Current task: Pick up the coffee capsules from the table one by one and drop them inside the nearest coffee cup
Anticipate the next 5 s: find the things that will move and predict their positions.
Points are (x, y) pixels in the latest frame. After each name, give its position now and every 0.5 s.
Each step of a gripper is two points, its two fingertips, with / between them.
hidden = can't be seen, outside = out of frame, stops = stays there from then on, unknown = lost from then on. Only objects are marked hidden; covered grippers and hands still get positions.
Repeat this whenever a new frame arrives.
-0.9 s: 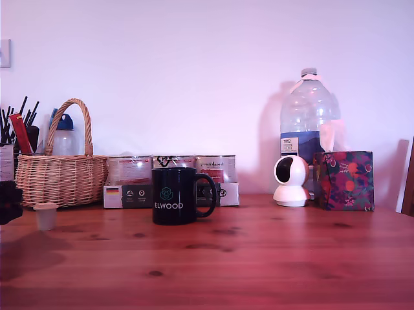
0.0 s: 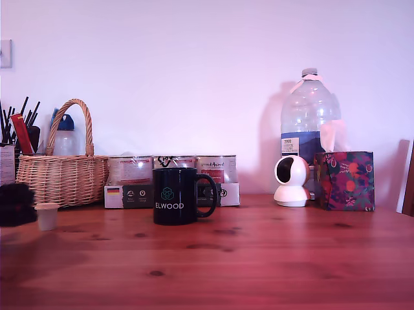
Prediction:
small white coffee capsule: (47, 216) (47, 216) (47, 216) (47, 216) (47, 216) (47, 216) (51, 216) (70, 165) (102, 120) (112, 113) (108, 115)
gripper: (10, 220)/(38, 218) (31, 221)/(57, 222) (23, 222)/(57, 220) (33, 218)/(65, 216) (40, 221)/(71, 219) (47, 226)/(65, 225) (57, 228)/(68, 226) (74, 177)/(85, 174) (113, 127)/(123, 123) (117, 129)/(127, 125) (104, 137)/(115, 134)

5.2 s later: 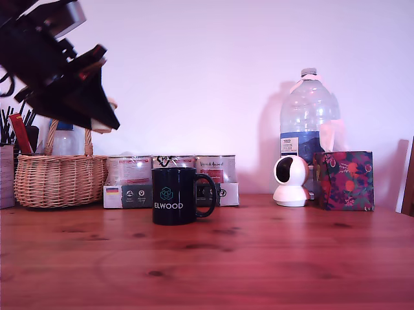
small white coffee capsule: (104, 116) (134, 119) (156, 123) (165, 143) (170, 149) (171, 147) hidden hidden hidden hidden hidden
gripper: (108, 131)/(119, 128) (136, 137)/(146, 134) (156, 134)/(166, 132) (164, 159)/(173, 158) (168, 163)/(178, 161) (171, 160)/(180, 159) (163, 162)/(188, 158) (162, 148)/(177, 145) (153, 54)/(153, 54) (100, 20)/(100, 20) (18, 57)/(18, 57)

